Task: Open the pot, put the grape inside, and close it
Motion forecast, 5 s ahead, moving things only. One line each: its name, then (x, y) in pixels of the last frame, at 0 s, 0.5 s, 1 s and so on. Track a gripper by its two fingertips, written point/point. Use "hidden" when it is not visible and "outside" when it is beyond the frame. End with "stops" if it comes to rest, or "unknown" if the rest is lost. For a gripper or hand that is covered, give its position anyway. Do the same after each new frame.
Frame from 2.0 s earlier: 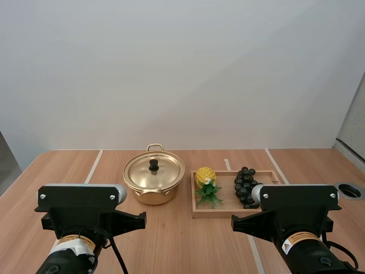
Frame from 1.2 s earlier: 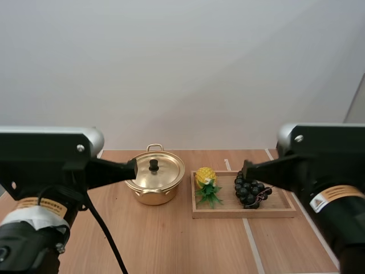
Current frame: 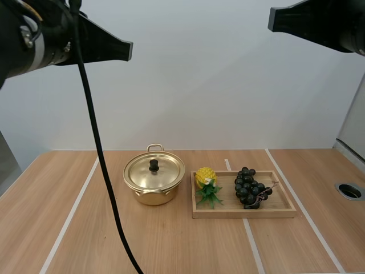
gold pot lid with black knob: (154, 170) (154, 170) (154, 170) (154, 170) (154, 170) (154, 170) (154, 170) (154, 170) (154, 166) (153, 132) (146, 54)
robot's left gripper: (82, 30)/(82, 30) (81, 36)/(123, 48) (101, 59)/(136, 71) (132, 114)/(154, 125) (148, 139)/(167, 150) (146, 146)/(163, 159) (147, 155)/(164, 167) (147, 158)/(163, 171) (151, 165)/(157, 169) (150, 126)/(157, 131) (126, 18)/(138, 25)
robot's right gripper: (317, 7)/(317, 7) (290, 14)/(343, 2) (280, 37)/(332, 26) (262, 73)/(305, 67) (261, 79)/(302, 73) (261, 81)/(303, 73) (261, 81)/(303, 73) (260, 80)/(302, 73) (259, 80)/(300, 74) (259, 73)/(301, 67) (259, 73)/(301, 66)

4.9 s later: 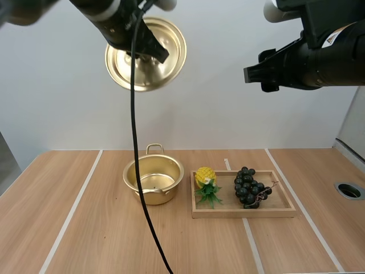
bunch of dark grapes: (251, 189) (251, 189) (251, 189) (251, 189) (251, 189) (251, 189) (251, 189) (252, 189) (253, 179) (254, 160) (255, 142)
robot's left gripper: (136, 44)/(146, 51) outside outside outside outside outside outside outside outside stops
robot's right gripper: (259, 73)/(301, 65) (255, 88)/(293, 82) (252, 126)/(283, 126) (248, 148)/(276, 153) (243, 165)/(268, 169) (239, 172)/(263, 176) (233, 176)/(256, 177) (237, 180)/(260, 180) (236, 188)/(259, 188) (240, 184)/(253, 184) (245, 131)/(258, 131)

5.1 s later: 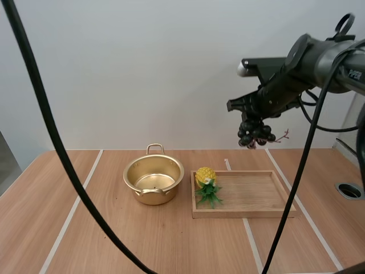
bunch of dark grapes: (254, 127) (205, 81) (155, 106) (155, 125) (155, 145) (156, 164) (157, 172) (157, 174) (157, 175) (157, 175) (155, 178)
robot's right gripper: (243, 115)/(256, 114) (192, 73)/(205, 71) (142, 98)/(153, 95) (143, 131)/(151, 127) (146, 151)/(153, 148) (148, 160)/(154, 156) (153, 175)/(159, 172) (156, 180)/(162, 177) (158, 183)/(163, 179) (157, 178)/(163, 175) (158, 187)/(163, 184)

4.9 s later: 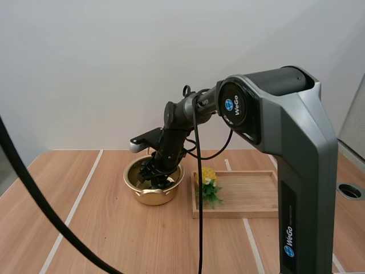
gold pot lid with black knob: hidden hidden hidden hidden hidden hidden hidden hidden (133, 47) (147, 104) (156, 139)
robot's left gripper: outside outside outside outside outside outside outside outside (124, 41)/(135, 49) (144, 102)/(151, 108) (153, 134)/(159, 139)
robot's right gripper: (158, 187)/(163, 184) (157, 188)/(164, 184) (149, 186)/(167, 176) (144, 156)/(165, 146) (177, 81)/(204, 74) (239, 14)/(280, 6) outside outside outside outside outside

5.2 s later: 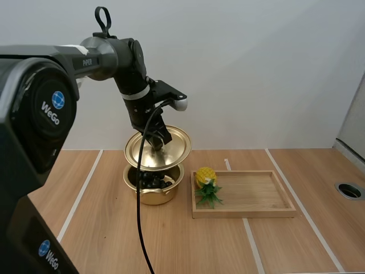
gold pot lid with black knob: (158, 148) (156, 155) (154, 162) (152, 168) stops
robot's left gripper: (154, 141)/(160, 146) (149, 155)/(154, 160) (147, 158)/(152, 163) (149, 161)/(154, 166) (150, 162)/(155, 167) (150, 164)/(155, 169) (150, 164)/(156, 170) (148, 152)/(163, 165) (122, 45)/(149, 63) outside outside

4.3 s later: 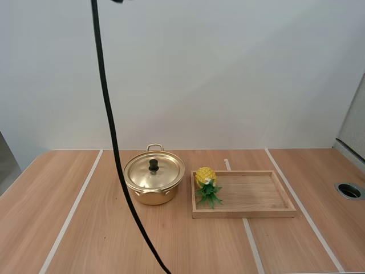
robot's left gripper: outside outside outside outside (78, 111)/(78, 111) (103, 181)/(104, 181) (95, 196)/(95, 196) (95, 196)/(95, 196) (104, 196)/(104, 196) (111, 195)/(111, 195) (111, 195)/(111, 195)
robot's right gripper: outside outside outside (355, 6)/(355, 6) (279, 122)/(279, 122) (260, 192)/(260, 192) (260, 203)/(260, 203) stops

